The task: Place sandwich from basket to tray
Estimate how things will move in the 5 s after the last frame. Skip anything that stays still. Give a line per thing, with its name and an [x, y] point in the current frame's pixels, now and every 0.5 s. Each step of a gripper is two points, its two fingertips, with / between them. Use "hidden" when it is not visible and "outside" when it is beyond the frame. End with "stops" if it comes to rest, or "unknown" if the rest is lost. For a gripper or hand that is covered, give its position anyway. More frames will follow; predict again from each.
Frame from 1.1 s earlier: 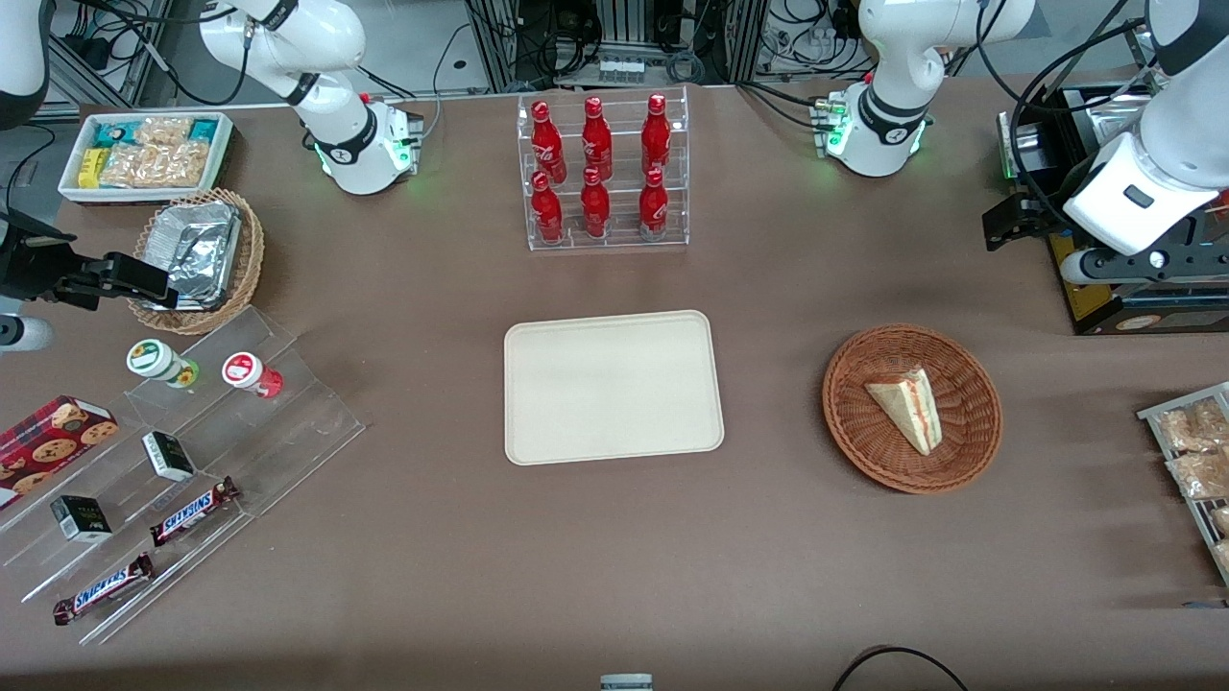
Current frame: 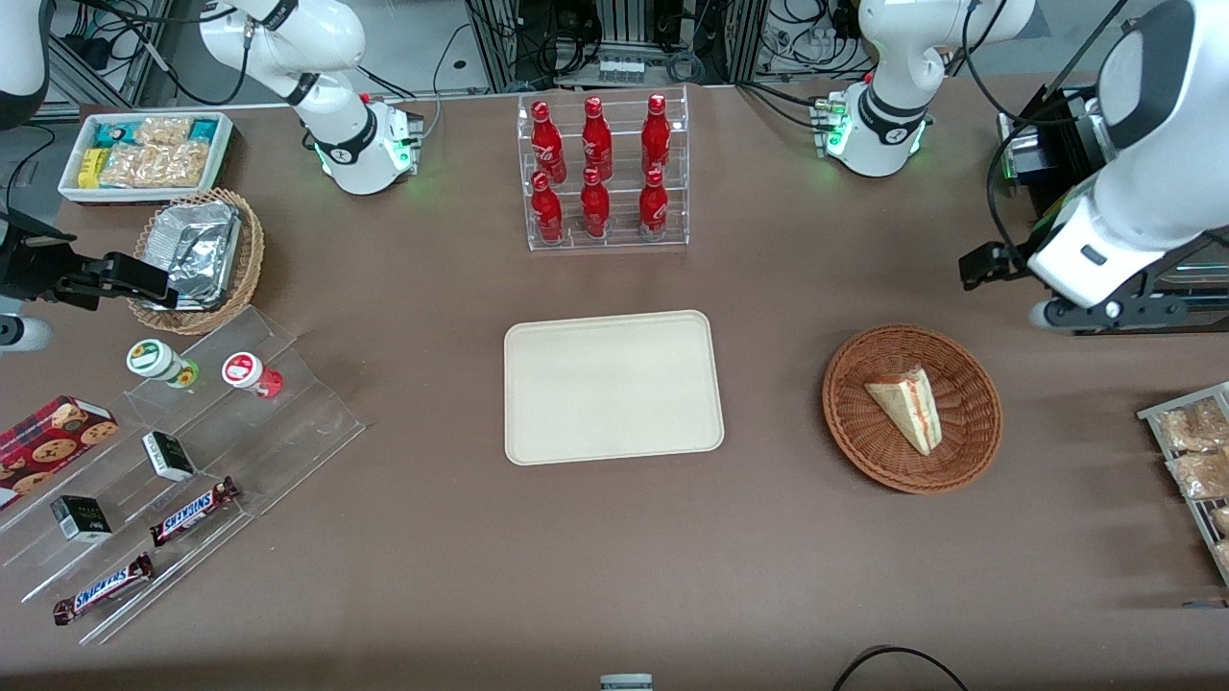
triangular sandwich: [908, 407] [908, 407] [908, 407] [908, 407] [908, 407] [908, 407] [908, 407] [896, 407] [854, 407] [803, 404] [697, 386]
gripper: [968, 284]/[1042, 281] [940, 334]/[1007, 332] [915, 375]/[975, 366] [902, 393]/[950, 368] [894, 397]/[938, 370] [884, 398]/[927, 372] [890, 394]/[916, 378] [901, 392]/[912, 386] [887, 388]/[896, 385] [796, 364]/[805, 362] [691, 348]/[700, 346]

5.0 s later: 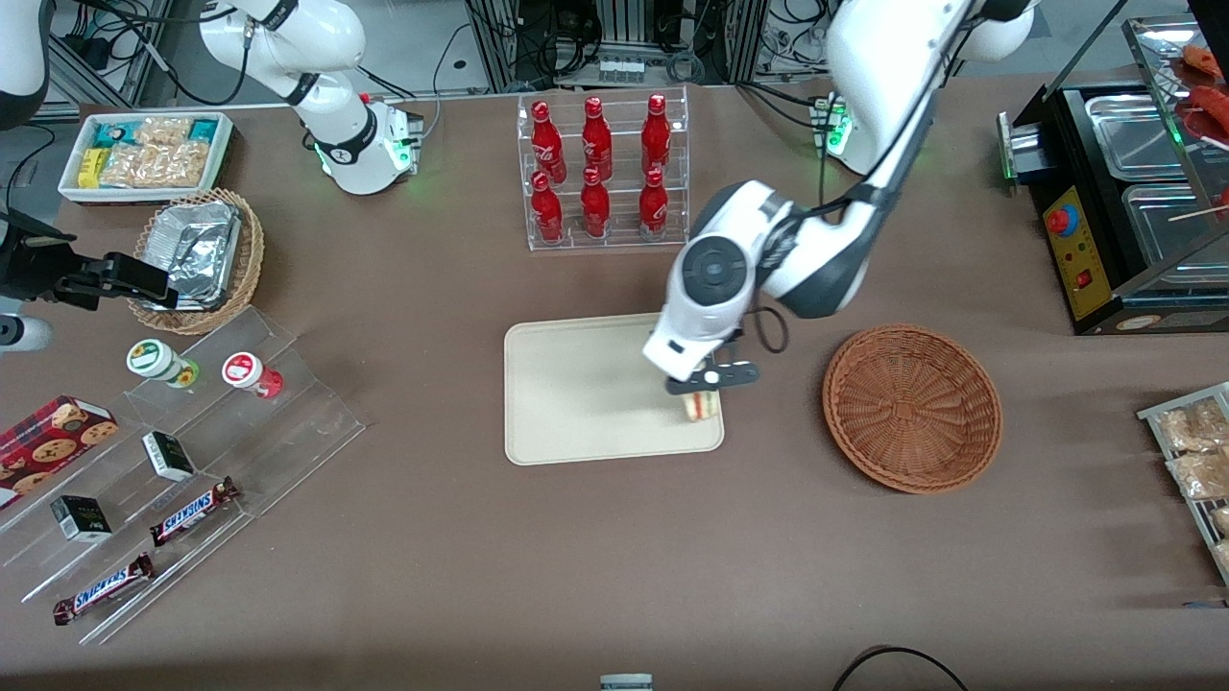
triangular sandwich: [697, 386] [639, 380] [618, 380] stops
gripper: [691, 348]/[700, 346] [631, 346]/[639, 345] [608, 351]/[616, 349] [610, 351]/[618, 350] [597, 355]/[631, 349] [589, 365]/[641, 355] [623, 387]/[681, 380] [726, 403]/[788, 407] [868, 372]/[934, 387] [946, 330]/[1018, 345] [968, 279]/[1046, 290]

